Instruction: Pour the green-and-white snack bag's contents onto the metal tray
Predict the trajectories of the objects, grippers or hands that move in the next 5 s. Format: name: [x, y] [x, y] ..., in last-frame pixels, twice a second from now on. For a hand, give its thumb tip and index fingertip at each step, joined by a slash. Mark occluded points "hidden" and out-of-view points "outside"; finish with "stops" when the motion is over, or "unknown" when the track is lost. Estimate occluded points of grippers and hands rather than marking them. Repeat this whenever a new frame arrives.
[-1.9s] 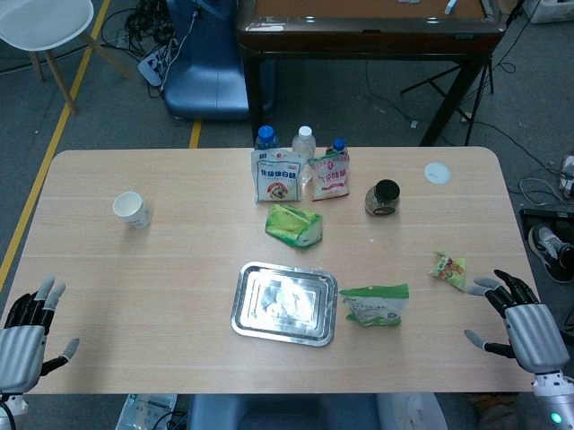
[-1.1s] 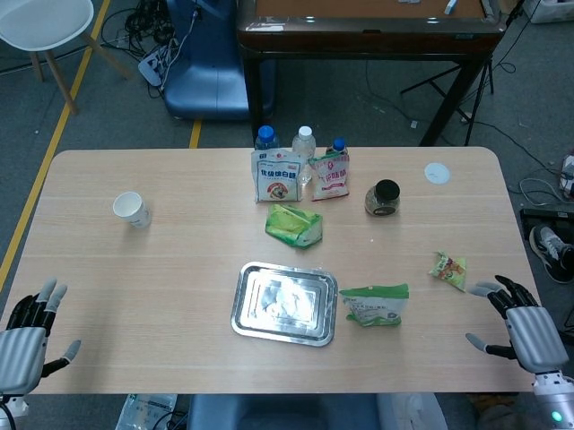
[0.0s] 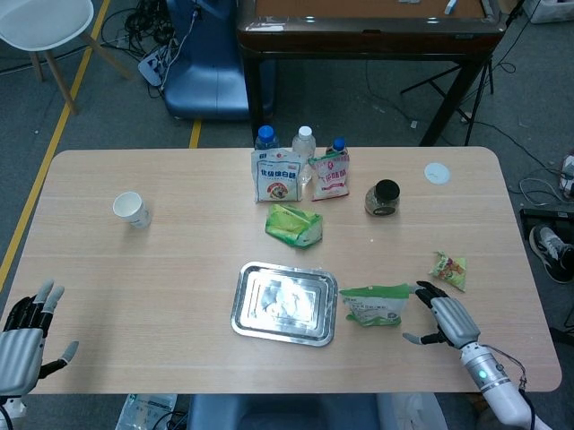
green-and-white snack bag: [376, 305] [376, 305] [372, 304] [369, 299] [364, 293] [339, 277] [326, 279] [322, 279] [321, 279] [317, 277] [320, 274]
right hand: [404, 334]/[403, 288] [387, 334]/[386, 290] [385, 321]/[381, 293] [386, 309]/[380, 294] [386, 304]/[378, 287] [366, 284]/[355, 270] [352, 280]/[339, 264] [347, 280]/[335, 266] [345, 279]/[335, 264] stops

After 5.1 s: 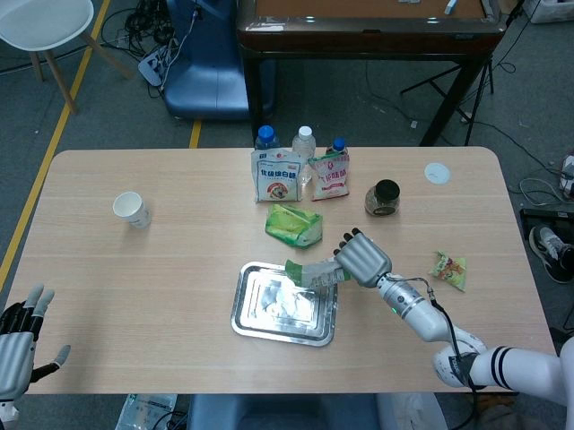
green-and-white snack bag: [320, 273] [323, 280] [321, 270] [319, 268] [333, 273] [343, 280] [347, 283] [342, 283] [341, 286] [337, 291] [332, 290]
left hand: [69, 346]/[53, 290] [69, 347]/[53, 291] [70, 346]/[54, 290] [71, 346]/[56, 290] [74, 345]/[59, 290] stops
right hand: [345, 275]/[335, 261] [347, 279]/[336, 267] [346, 275]/[335, 258] [345, 278]/[334, 261] [359, 281]/[348, 266] [369, 288]/[361, 271] [370, 294]/[363, 273] [366, 301]/[358, 269] [360, 304]/[350, 268] [342, 299]/[335, 268] [340, 294]/[337, 271]

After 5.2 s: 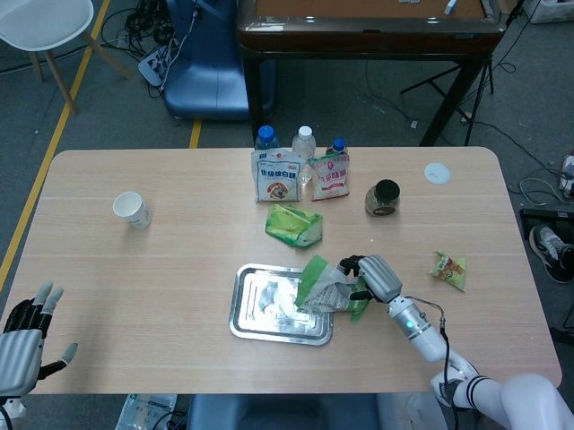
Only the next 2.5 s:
green-and-white snack bag: [331, 288] [341, 284] [357, 291] [366, 295] stops
right hand: [341, 292]/[339, 272] [356, 295]/[361, 276] [372, 302]/[379, 285] [381, 309]/[385, 280] [387, 304]/[390, 278] [409, 307]/[407, 280]

